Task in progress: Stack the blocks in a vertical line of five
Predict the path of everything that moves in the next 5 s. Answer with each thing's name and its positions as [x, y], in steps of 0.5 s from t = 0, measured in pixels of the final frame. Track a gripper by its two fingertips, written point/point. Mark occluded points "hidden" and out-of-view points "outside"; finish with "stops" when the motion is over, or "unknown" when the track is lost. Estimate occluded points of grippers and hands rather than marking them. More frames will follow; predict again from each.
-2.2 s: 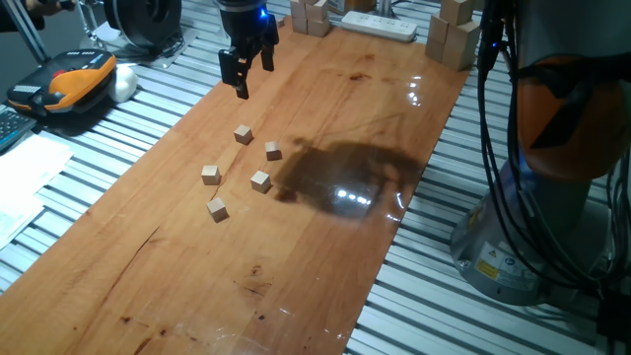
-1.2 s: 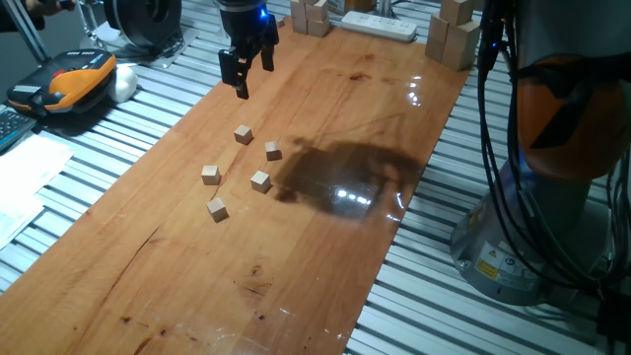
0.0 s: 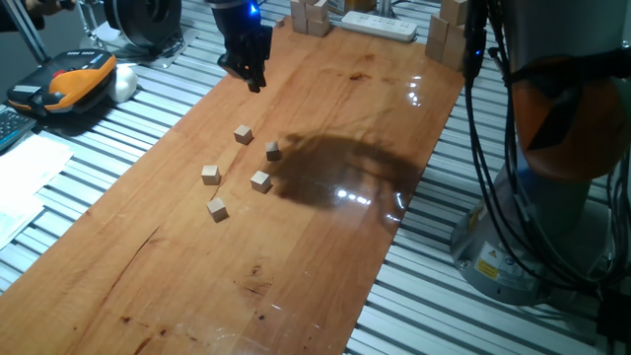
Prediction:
gripper: [256, 90]/[260, 85] [258, 88]/[258, 88] [258, 88]/[258, 88] [257, 92]/[257, 92] [257, 95]/[257, 95] [256, 97]/[256, 97] stops

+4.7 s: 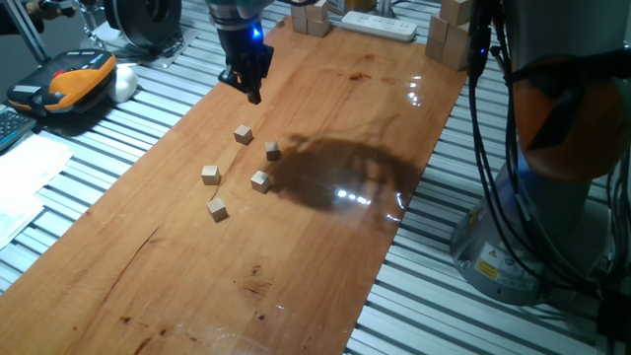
gripper: [255, 101]/[255, 101] [254, 103]/[254, 103] [254, 106]/[254, 106] [253, 111]/[253, 111] [254, 111]/[254, 111] [253, 113]/[257, 111] [247, 120]/[262, 116] [244, 122]/[266, 116] [247, 125]/[269, 118] stops

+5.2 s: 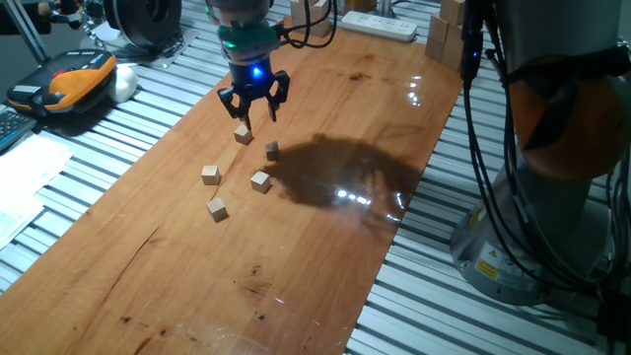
gripper: [249, 125]/[271, 119] [252, 125]/[268, 120] [251, 126]/[264, 122] [252, 126]/[263, 122] [258, 124]/[258, 124] [258, 124]/[258, 124] [258, 124]/[258, 124] [257, 125]/[257, 125] [253, 130]/[260, 128] [246, 138]/[270, 131] [247, 140]/[272, 133]

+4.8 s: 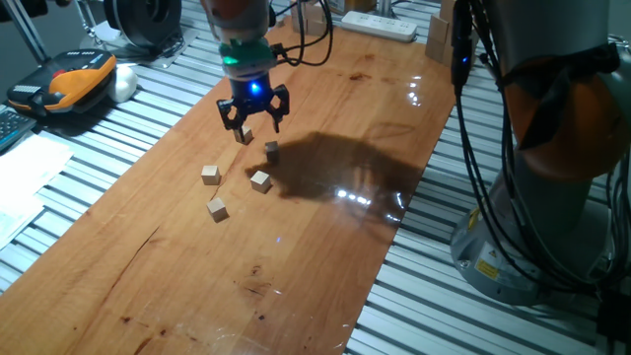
gripper: [244, 138]/[273, 130] [250, 141]/[271, 135] [248, 143]/[277, 133] [256, 145]/[276, 139] [257, 148]/[278, 142] [260, 148]/[280, 143] [261, 150]/[281, 144] [261, 150]/[282, 145] [262, 149]/[283, 145] [264, 150]/[284, 145] [267, 152]/[281, 149]

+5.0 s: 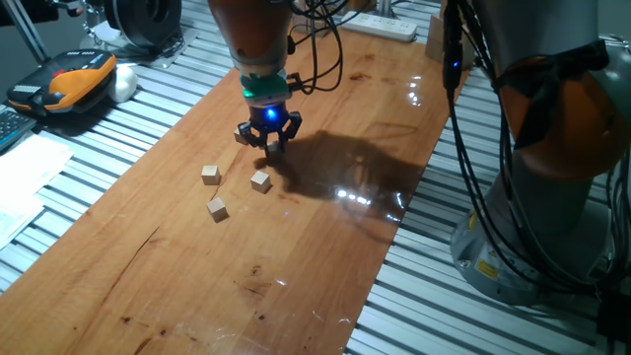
small wooden cube: [275, 151] [275, 150] [275, 148] [269, 150] [259, 154] [249, 158] [251, 162] [255, 166] stops
gripper: [268, 153]/[280, 150] [270, 151]/[282, 148] [270, 145]/[281, 141] [263, 155]/[274, 150] [254, 155]/[265, 149] [245, 159]/[255, 153] [246, 167]/[254, 159] [250, 171]/[257, 162] stops

